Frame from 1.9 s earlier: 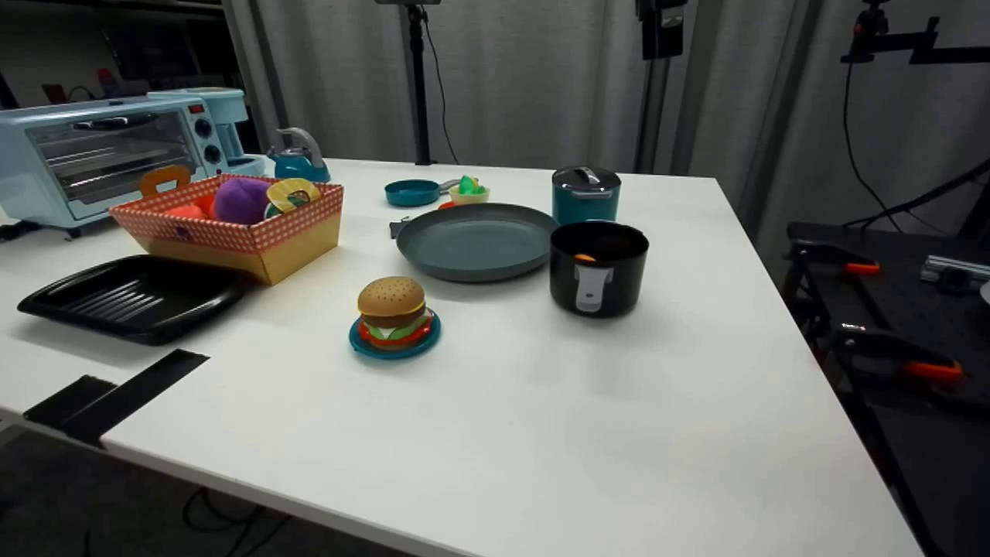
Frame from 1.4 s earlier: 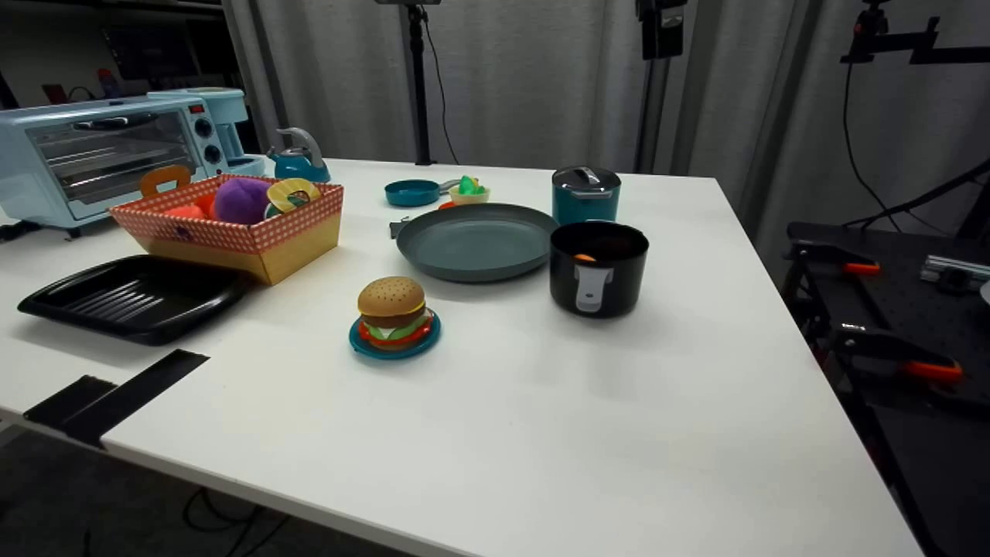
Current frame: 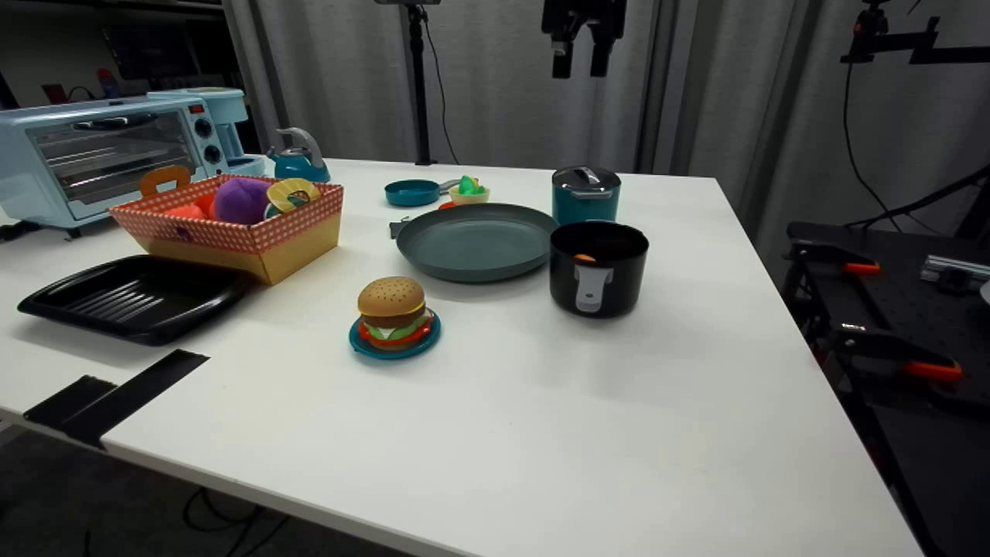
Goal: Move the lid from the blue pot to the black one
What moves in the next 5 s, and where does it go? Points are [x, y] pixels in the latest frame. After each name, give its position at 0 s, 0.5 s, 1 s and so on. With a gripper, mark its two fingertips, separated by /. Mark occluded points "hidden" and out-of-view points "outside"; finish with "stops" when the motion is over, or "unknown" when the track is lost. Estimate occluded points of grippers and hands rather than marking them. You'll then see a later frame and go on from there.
gripper: [597, 77]/[562, 79] [575, 96]/[524, 95] [594, 107]/[539, 107] [604, 120]/[548, 120] [616, 138]/[561, 140] [619, 153]/[566, 157] [612, 163]/[561, 168] [606, 165]/[559, 173] [601, 176]/[562, 182] [588, 181]/[577, 183] [587, 176]/[579, 177]

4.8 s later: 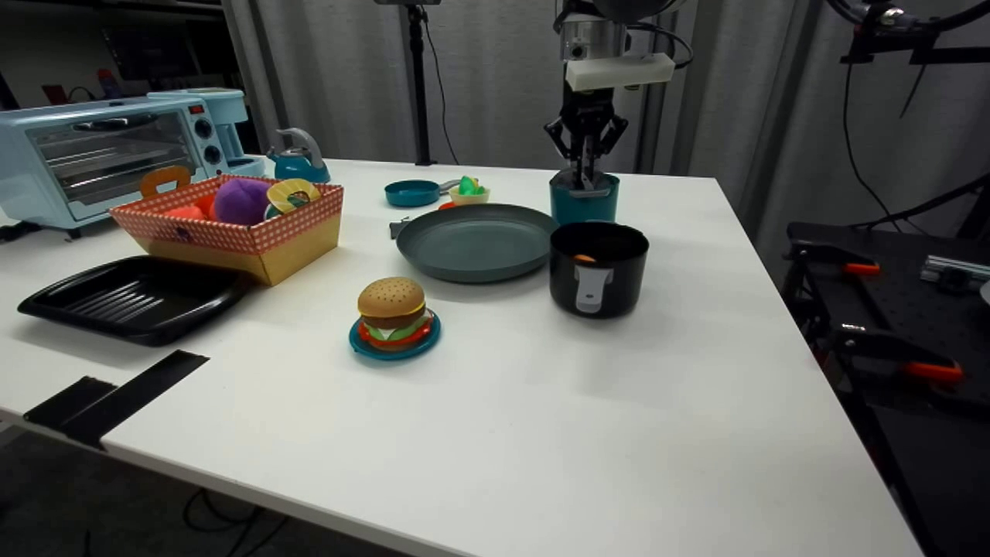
glass lid with grey handle: [585, 179] [572, 154] [552, 115] [527, 143] [512, 172] [555, 208] [599, 220] [619, 206] [608, 183] [581, 194] [579, 210]
gripper: [588, 181]/[579, 182] [581, 148]/[573, 149] [555, 104]/[545, 104] [516, 120]/[504, 119] [514, 158]/[501, 158] [563, 196]/[550, 197] [605, 206]/[592, 207] [629, 193]/[616, 193] [616, 171]/[604, 170] [587, 184]/[575, 182] [584, 202]/[571, 201]

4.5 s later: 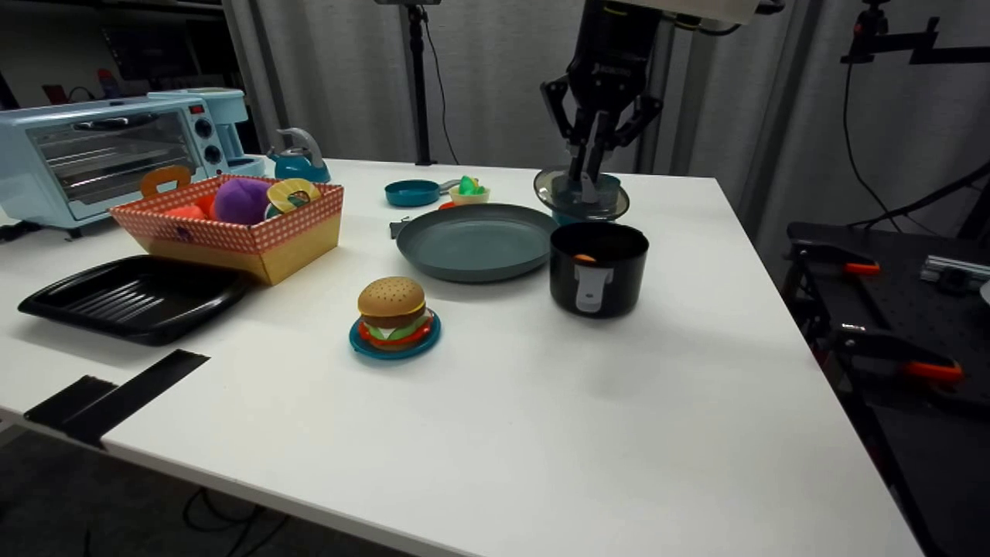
glass lid with grey handle: [582, 193] [580, 209] [583, 224] [590, 234] stops
gripper: [589, 182]/[576, 181] [584, 201]/[571, 201] [588, 215]/[576, 215] [593, 222]/[581, 222] [608, 225]/[578, 225] [629, 218]/[559, 216] [621, 207]/[550, 205] [652, 149]/[589, 152] [718, 75]/[673, 89] [725, 46]/[694, 57] [725, 49]/[694, 61]

